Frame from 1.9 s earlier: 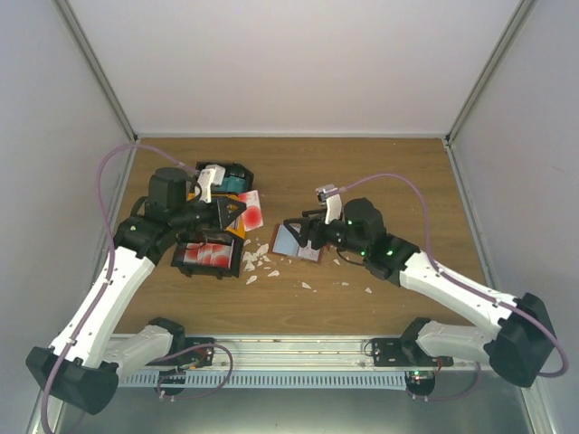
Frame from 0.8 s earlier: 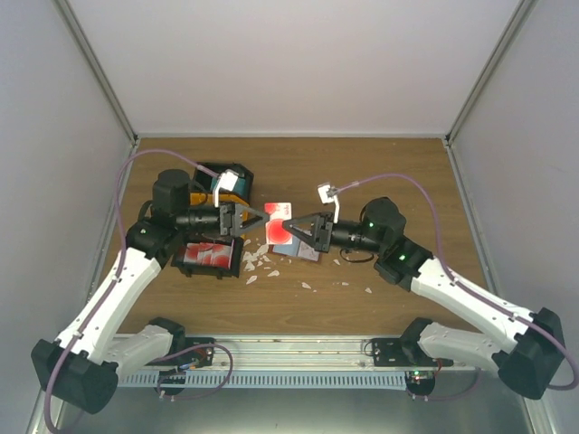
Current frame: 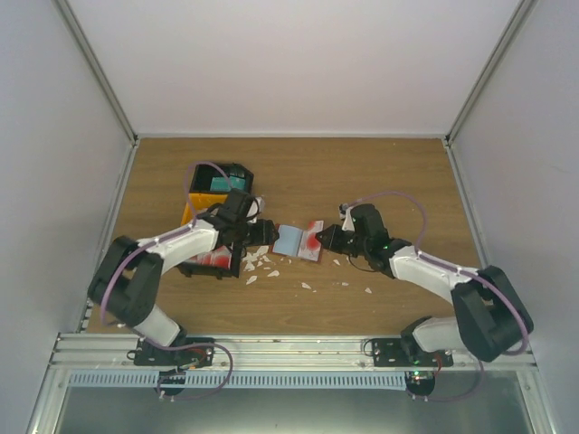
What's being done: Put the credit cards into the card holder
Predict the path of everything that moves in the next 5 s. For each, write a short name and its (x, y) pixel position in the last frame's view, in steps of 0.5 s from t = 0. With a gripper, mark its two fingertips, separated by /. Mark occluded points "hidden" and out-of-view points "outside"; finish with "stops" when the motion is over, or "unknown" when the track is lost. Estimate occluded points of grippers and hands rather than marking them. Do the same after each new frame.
red and white credit card: (313, 236) (309, 240) (304, 241) (300, 240) (298, 241) (289, 241) stops
robot's left gripper: (261, 238)/(279, 236) (269, 236)/(279, 235) (270, 241)/(277, 240) (271, 242)/(276, 241) (272, 242)/(277, 242) (272, 242)/(275, 242) (274, 243)/(277, 243) (274, 244)/(278, 243) (277, 238)/(282, 237) (280, 242)/(287, 241) (280, 244)/(288, 243)
robot's right gripper: (317, 236)/(318, 236) (312, 243)/(313, 244) (307, 240)/(307, 240) (303, 239)/(303, 240) (302, 242)/(302, 242) (292, 240)/(293, 241) (290, 238)/(296, 242) (292, 234)/(305, 238) (295, 241)/(304, 241) (300, 241)/(303, 241) (301, 241)/(302, 241)

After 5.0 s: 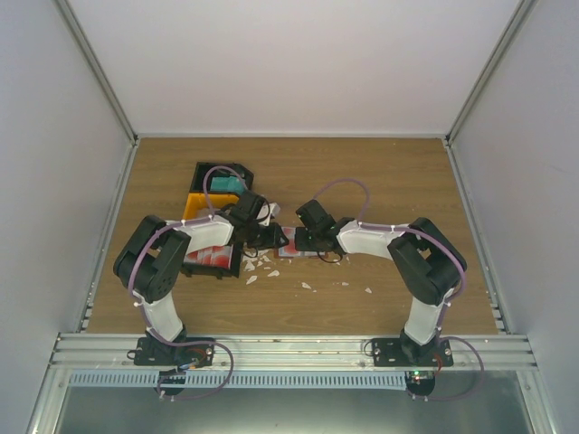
red and white credit card: (289, 241) (289, 241) (297, 238) (302, 239) (307, 240) stops
robot's left gripper: (281, 244)/(288, 243) (283, 244)/(289, 243) (290, 243)/(296, 240) (296, 241)/(301, 238) (301, 238)/(311, 234) (295, 232)/(310, 229) (234, 234)/(259, 231) (219, 251)/(240, 249) (230, 257)/(244, 256) (231, 253)/(240, 253) (232, 253)/(236, 253)
robot's right gripper: (301, 241)/(302, 241) (301, 241)/(302, 241) (302, 240)/(302, 240) (303, 244)/(304, 244) (316, 228)/(320, 229) (322, 229)/(330, 231) (311, 235)/(327, 237) (305, 243)/(320, 245) stops

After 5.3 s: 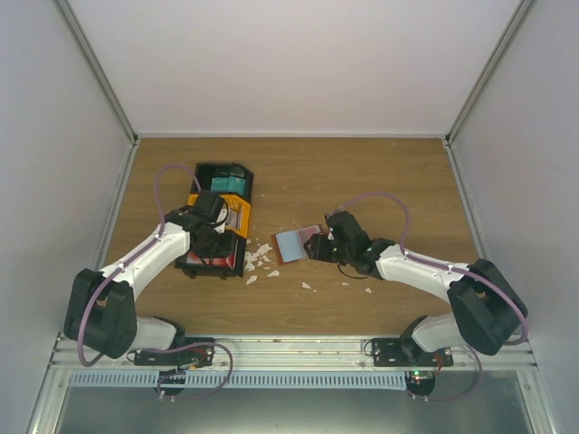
red and white credit card: (227, 254) (229, 241) (242, 218) (271, 222) (279, 231) (288, 240) (290, 240) (292, 241) (295, 242) (300, 242) (305, 241)
robot's left gripper: (230, 251)/(230, 251) (224, 244)/(225, 244) (234, 209)/(235, 209) (269, 225)/(270, 225) (281, 238)/(281, 237) (283, 239)/(283, 239) (285, 238)/(286, 238) (286, 242)/(286, 242) (290, 244)/(290, 244) (293, 245)/(293, 245) (300, 245)/(302, 244)
robot's right gripper: (305, 245)/(320, 248) (316, 241)/(332, 244) (338, 226)/(364, 236) (336, 233)/(368, 237) (325, 242)/(344, 242) (322, 246)/(333, 245) (315, 250)/(325, 250) stops

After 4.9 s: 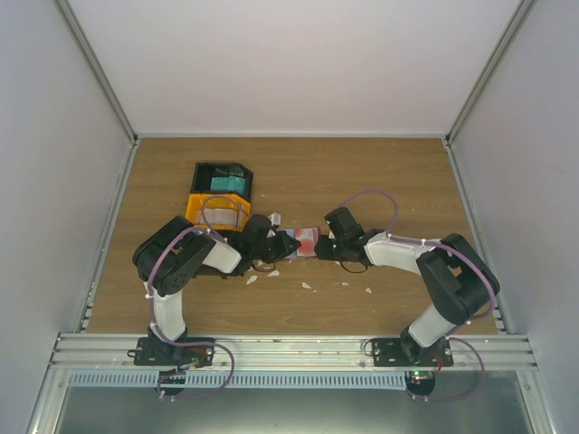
robot's left gripper: (298, 245)/(300, 244) (297, 247)/(304, 245) (285, 247)/(298, 246) (291, 246)/(297, 246) (297, 250)/(304, 250) (286, 241)/(301, 244) (259, 179)/(279, 180) (228, 181)/(242, 178) (223, 180)/(237, 176) (236, 182)/(244, 179) (242, 177)/(249, 174)
robot's right gripper: (315, 250)/(324, 251) (317, 253)/(326, 253) (316, 252)/(327, 253) (314, 255)/(323, 256) (312, 255)/(320, 256) (322, 251)/(337, 253) (327, 247)/(345, 250) (318, 233)/(335, 235) (310, 239)/(327, 238) stops

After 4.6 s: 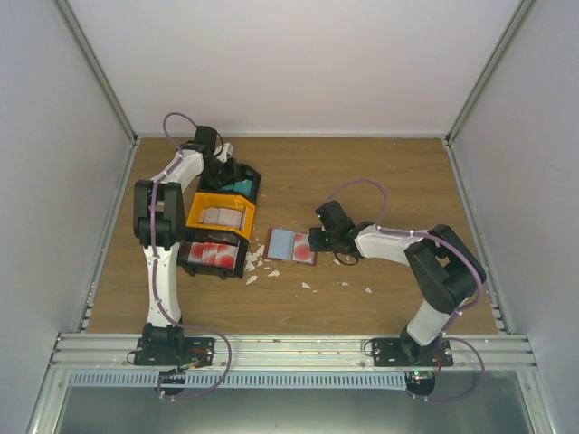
teal credit card: (242, 187) (243, 187) (244, 187) (244, 187) (246, 188) (246, 188) (246, 188) (247, 188) (248, 186) (245, 173) (257, 168)
robot's left gripper: (237, 182)/(245, 179) (244, 177)/(251, 174) (253, 182)/(261, 179) (249, 184)/(261, 182) (252, 187)/(263, 187) (253, 187)/(262, 187) (254, 188)/(261, 188) (255, 187)/(259, 187) (255, 185)/(257, 185) (246, 168)/(246, 168) (250, 157)/(251, 157)
robot's right gripper: (309, 239)/(326, 239) (309, 238)/(325, 238) (311, 238)/(328, 237) (311, 237)/(328, 236) (309, 232)/(325, 233) (309, 232)/(325, 233) (309, 232)/(325, 233) (309, 232)/(325, 233) (309, 232)/(325, 233) (312, 235)/(329, 236) (299, 218)/(316, 215)

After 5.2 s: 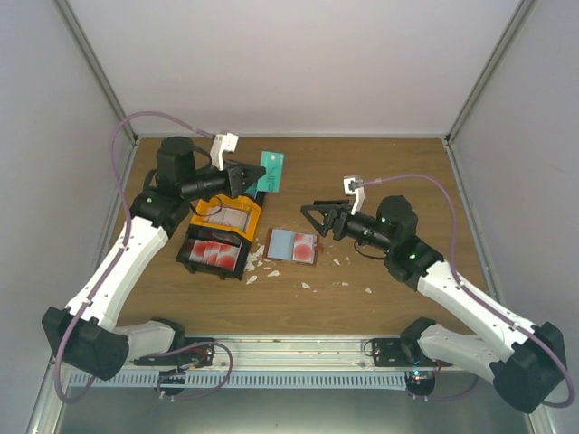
teal credit card: (270, 172) (278, 192) (287, 211) (295, 231) (304, 251) (307, 256) (307, 250) (306, 248) (303, 250) (298, 250) (295, 250)
robot's left gripper: (264, 170)/(264, 170) (284, 193)/(284, 193) (285, 198)/(285, 198) (269, 221)/(281, 221) (269, 256)/(285, 256) (268, 252)/(284, 252) (267, 242)/(283, 242) (274, 247)/(283, 246) (275, 247)/(281, 247) stops
robot's right gripper: (302, 208)/(314, 204) (296, 202)/(298, 202) (295, 206)/(295, 206) (305, 229)/(306, 229) (310, 261)/(311, 261) (306, 255)/(306, 255) (304, 247)/(305, 247) (308, 249)/(308, 249) (303, 253)/(303, 253) (300, 252)/(300, 253) (294, 251)/(295, 251)

